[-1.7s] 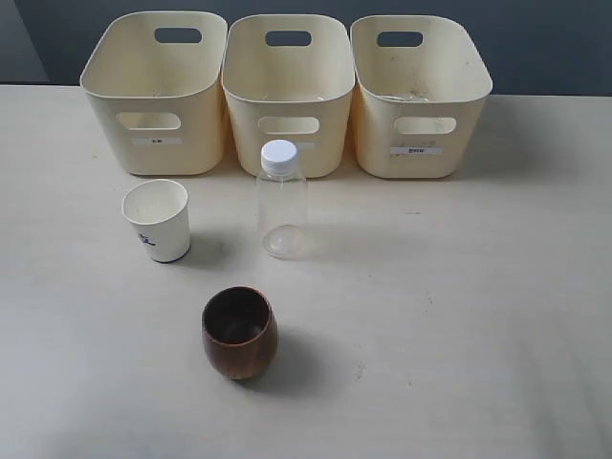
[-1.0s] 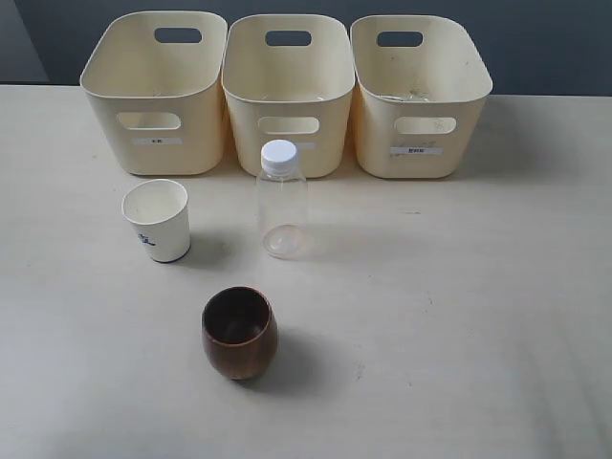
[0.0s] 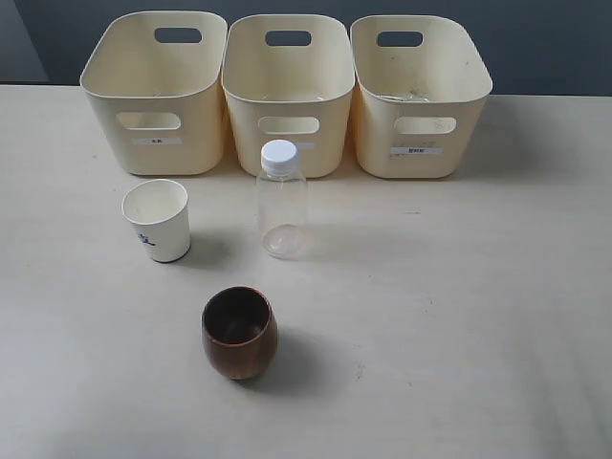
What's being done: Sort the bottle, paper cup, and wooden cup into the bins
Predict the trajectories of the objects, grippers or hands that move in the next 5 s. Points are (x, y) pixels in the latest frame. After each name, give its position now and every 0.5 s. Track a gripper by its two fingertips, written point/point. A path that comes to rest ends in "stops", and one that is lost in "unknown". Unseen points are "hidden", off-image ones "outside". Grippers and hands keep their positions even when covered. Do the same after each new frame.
robot's right gripper: outside outside outside outside outside outside (603, 229)/(603, 229) (527, 122)/(527, 122) (500, 110)/(501, 110) (287, 134)/(287, 134) (252, 126)/(252, 126)

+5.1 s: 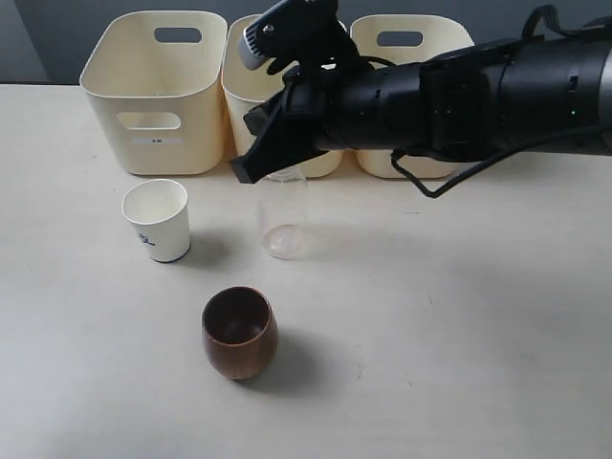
clear plastic bottle with white cap: (282, 201) (282, 201) (282, 201) (293, 196) (363, 124) (442, 33) (426, 60) (391, 94) (389, 82) (409, 96) hidden
robot's right gripper: (247, 124)/(250, 122) (240, 147)/(293, 110) (242, 174)/(294, 141) (254, 172)/(289, 153) (329, 58)/(372, 44) outside (400, 16)/(439, 14) (389, 24)/(435, 26) (328, 10)/(375, 15) (257, 80)/(299, 82) (254, 176)/(291, 179)

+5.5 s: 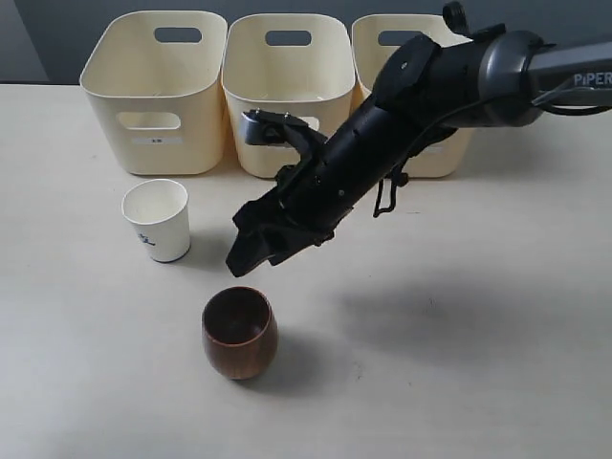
brown wooden cup: (240, 333) (240, 333) (240, 333) (240, 333) (242, 332) (223, 272) (189, 174) (159, 94) (132, 41) (141, 58) (146, 63)
robot's right gripper: (231, 270)/(268, 259) (232, 297)/(268, 278) (231, 301)/(268, 281) (239, 308)/(276, 289) (243, 313)/(281, 295) (267, 307)/(271, 305) (235, 222)/(240, 221) (190, 44)/(196, 46) (159, 19)/(164, 20) (173, 57)/(177, 58) (175, 57)/(180, 57)

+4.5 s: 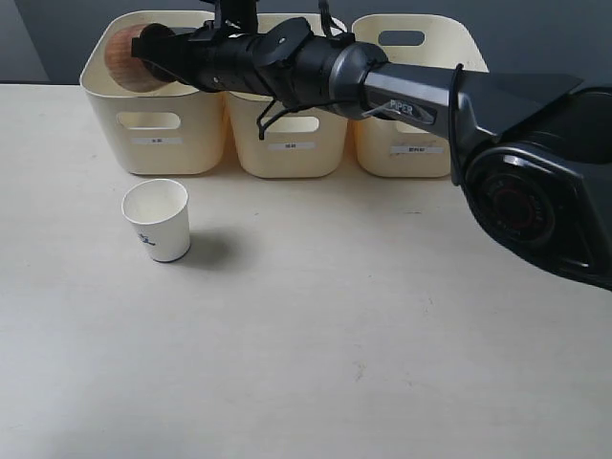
brown wooden cup: (141, 58) (146, 63) (154, 73) (170, 97) stops
white paper cup: (158, 220) (158, 220) (158, 220) (158, 220) (158, 220) (158, 220) (158, 220) (149, 222) (145, 221) (150, 222) (141, 196)
robot's right gripper: (173, 57)/(177, 58) (175, 57)/(180, 57) (160, 53)/(194, 55) (136, 68)/(173, 70) (111, 94)/(151, 88) (154, 165)/(192, 159) (156, 193)/(193, 188) (139, 203)/(178, 197) (158, 221)/(195, 214) (173, 213)/(177, 213) (165, 186)/(166, 186)

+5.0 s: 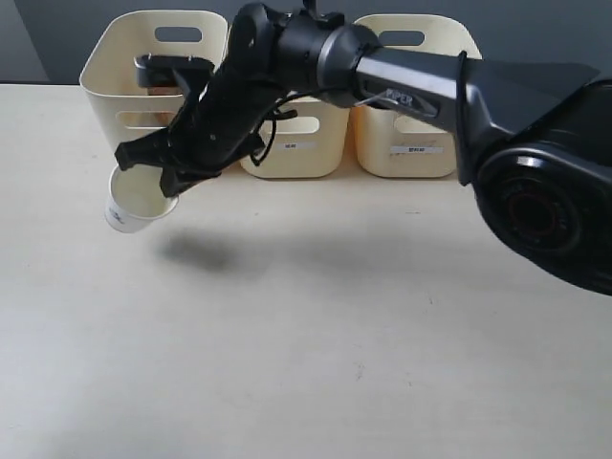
white paper cup: (141, 196) (167, 65) (262, 11) (275, 43) (283, 52) (290, 60) (297, 70) (294, 106) (292, 109) (290, 100) (287, 88)
robot's right gripper: (165, 186)/(166, 186) (196, 52)/(198, 52) (291, 2)/(292, 2) (303, 44)/(304, 44) (318, 49)/(319, 49) (318, 62)/(319, 62) (323, 69)/(325, 69) (294, 75)/(351, 67) (296, 84)/(358, 75) (334, 82)/(350, 79) (413, 46)/(414, 46)

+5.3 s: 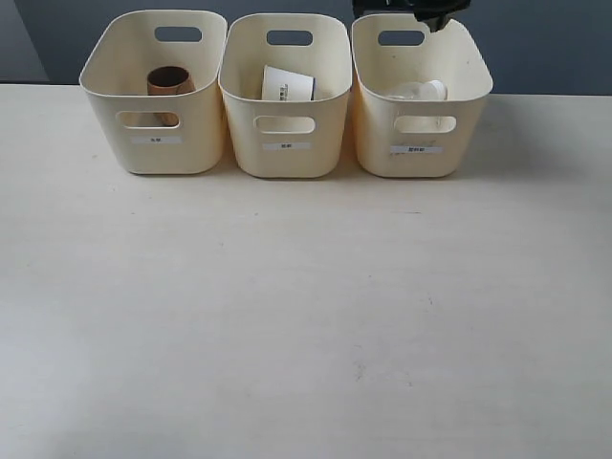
robot's right gripper: (437, 21)/(438, 21) (530, 16)/(530, 16) outside outside (607, 288)/(608, 288) outside outside outside outside outside outside

